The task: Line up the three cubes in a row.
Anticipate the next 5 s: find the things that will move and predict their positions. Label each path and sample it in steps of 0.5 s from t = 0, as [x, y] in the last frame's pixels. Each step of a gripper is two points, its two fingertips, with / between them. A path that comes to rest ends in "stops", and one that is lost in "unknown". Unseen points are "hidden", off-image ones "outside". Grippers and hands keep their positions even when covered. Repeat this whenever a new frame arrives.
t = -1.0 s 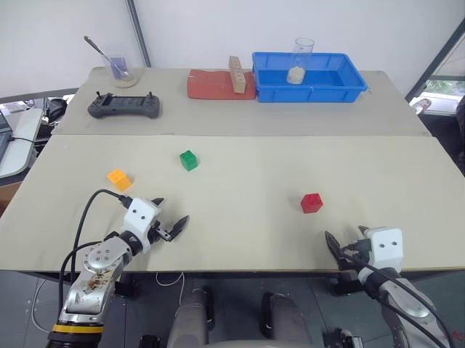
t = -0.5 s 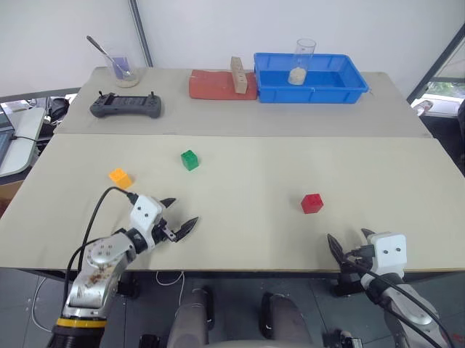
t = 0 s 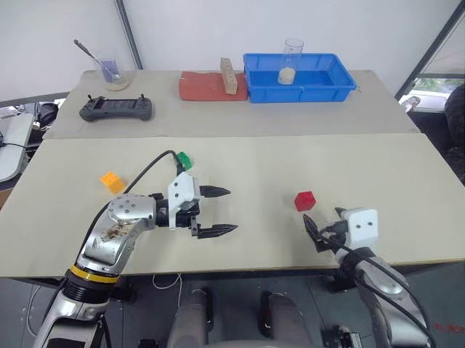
red cube: [305, 201] [309, 203] [303, 200] [296, 198] [278, 209] [270, 218] [271, 221] stops
green cube: [183, 162] [185, 162] [183, 162] [181, 162] [182, 162] [183, 161] [188, 160] [189, 160] [193, 158] [192, 158] [218, 194]
orange cube: [113, 182] [114, 183] [112, 183] [110, 184] [110, 183] [112, 182] [118, 179] stops
left gripper: [231, 192]/[238, 226] [237, 192]/[242, 228] [228, 196]/[235, 230] [219, 199]/[228, 233] [206, 204]/[217, 237] [198, 203]/[212, 235] [182, 179]/[206, 196] [175, 166]/[202, 168] [183, 159]/[203, 158] [182, 159]/[202, 158] [216, 188]/[225, 203]
right gripper: [304, 214]/[335, 207] [289, 200]/[320, 196] [288, 202]/[311, 194] [286, 203]/[302, 192] [273, 219]/[280, 198] [270, 233]/[268, 204] [273, 220]/[275, 186] [262, 206]/[273, 173] [263, 204]/[275, 171] [264, 205]/[276, 173] [275, 211]/[287, 179]

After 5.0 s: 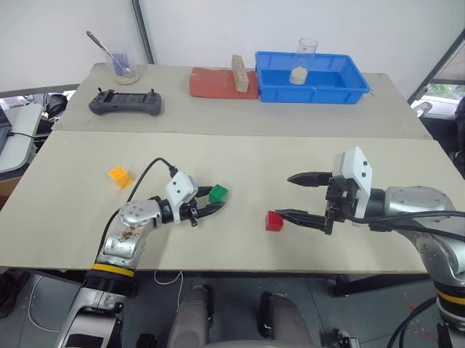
green cube: [218, 194] [228, 204] [229, 217] [234, 219] [233, 219] [232, 219] [235, 217] [235, 217] [237, 218] [231, 220] [232, 219]
orange cube: [121, 177] [119, 178] [119, 178] [118, 178] [115, 179] [115, 178] [122, 175] [118, 174] [170, 164] [207, 191] [199, 215]
left gripper: [216, 188]/[225, 203] [223, 198]/[237, 210] [225, 209]/[240, 221] [214, 207]/[237, 222] [143, 201]/[175, 206] [102, 192]/[137, 189] [111, 178]/[137, 172] [110, 175]/[129, 169] [161, 165]/[179, 167] [204, 186]/[214, 200] [200, 206]/[205, 226]
right gripper: [275, 211]/[287, 179] [277, 215]/[289, 183] [278, 214]/[290, 182] [274, 210]/[286, 178] [260, 200]/[272, 164] [245, 190]/[256, 151] [243, 189]/[253, 150] [243, 186]/[254, 148] [245, 183]/[259, 146] [259, 197]/[273, 160] [259, 197]/[273, 159]

